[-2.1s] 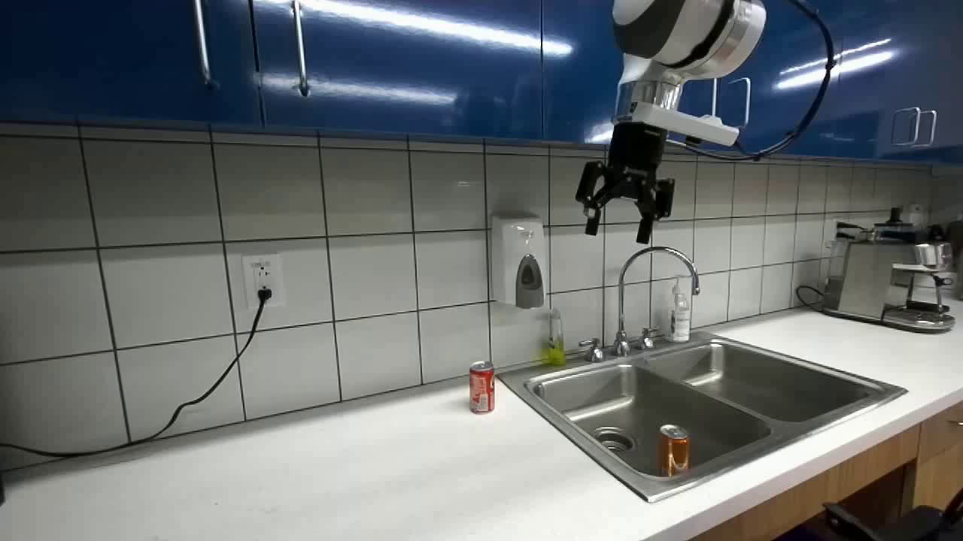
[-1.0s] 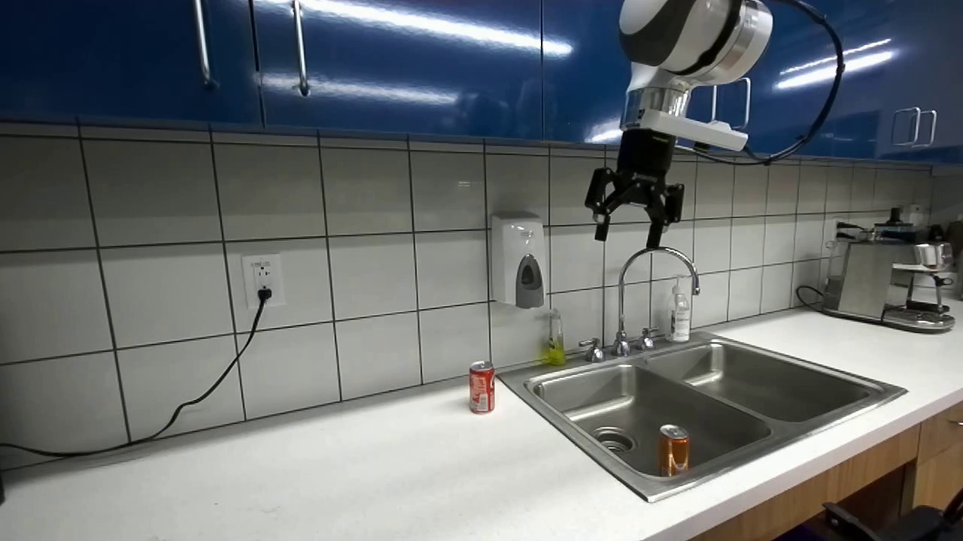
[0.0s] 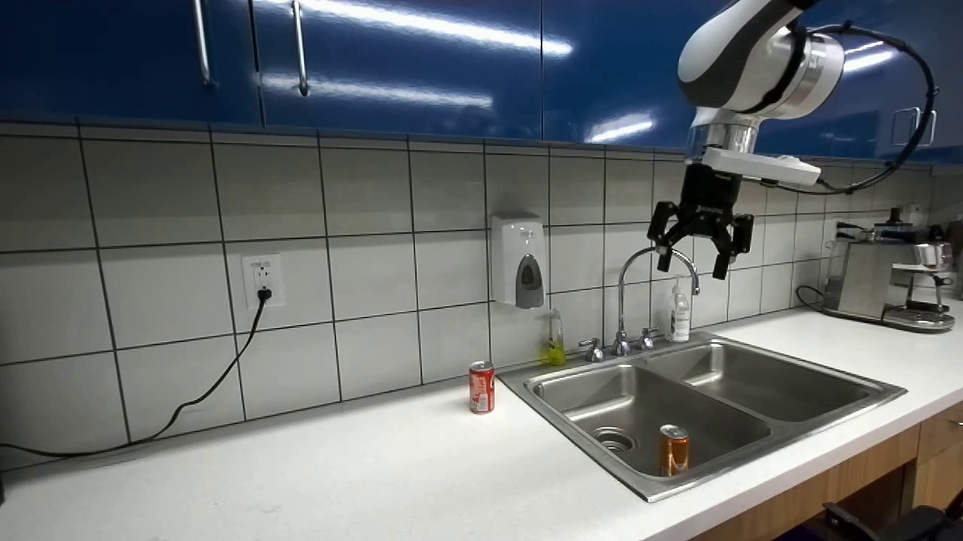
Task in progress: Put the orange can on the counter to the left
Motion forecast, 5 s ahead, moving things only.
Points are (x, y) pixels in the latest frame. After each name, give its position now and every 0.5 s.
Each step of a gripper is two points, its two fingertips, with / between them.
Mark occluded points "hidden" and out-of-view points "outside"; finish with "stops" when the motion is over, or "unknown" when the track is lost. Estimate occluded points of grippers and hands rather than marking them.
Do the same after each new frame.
gripper: (716, 278)/(666, 272) (703, 311)/(657, 310) (692, 347)/(649, 349) (694, 375)/(652, 378) (700, 390)/(660, 394) (705, 410)/(665, 414) (702, 426)/(662, 430) (698, 435)/(658, 440) (692, 438)/(654, 443) (691, 440)/(653, 445) (687, 445)/(661, 449)

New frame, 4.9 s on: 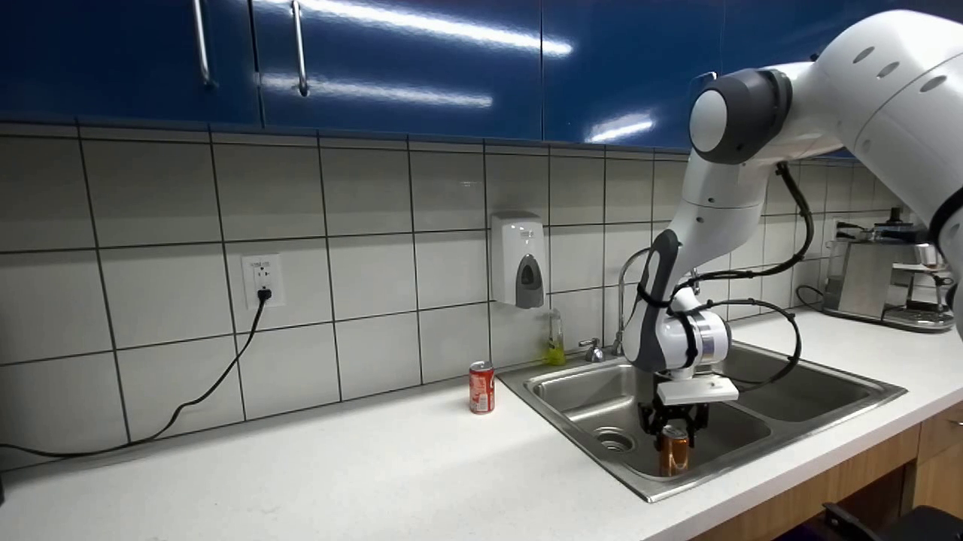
orange can: (674, 452) (674, 452) (668, 449) (661, 432) (658, 416) (654, 402) (636, 392) (615, 390) (588, 406) (566, 423) (551, 440)
gripper: (689, 444)/(659, 448) (686, 445)/(660, 448) (680, 442)/(655, 446) (671, 422)/(646, 426) (673, 407)/(647, 410) (668, 393)/(642, 396) (651, 381)/(626, 385) (627, 378)/(602, 384) (600, 393)/(575, 400) (576, 408)/(551, 417) (563, 425)/(538, 434)

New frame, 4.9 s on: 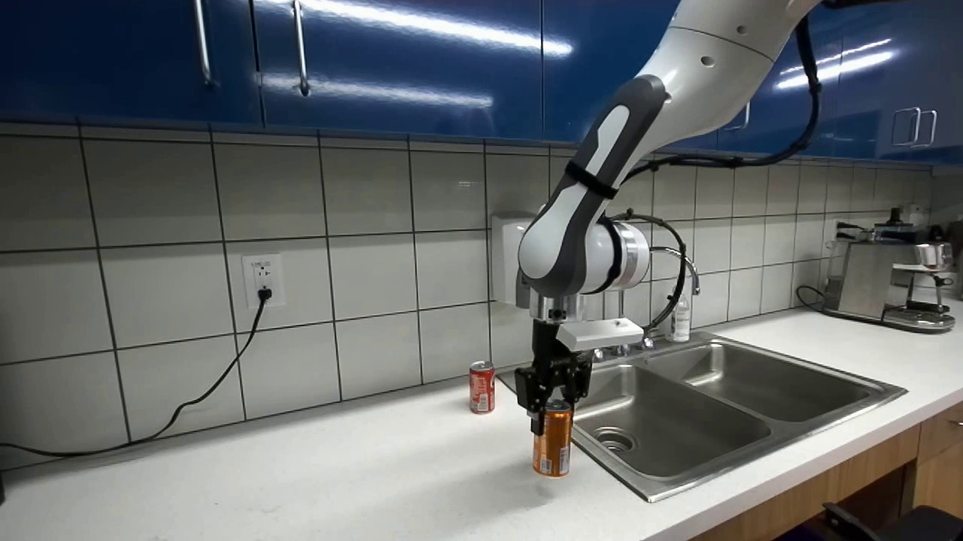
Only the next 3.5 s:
orange can: (552, 439) (545, 450) (539, 457) stops
gripper: (564, 422)/(539, 431) (557, 437)/(532, 446) (551, 438)/(527, 448) (556, 430)/(521, 445) (554, 423)/(518, 438) (548, 400)/(511, 413) (566, 368)/(528, 378) (614, 339)/(573, 346)

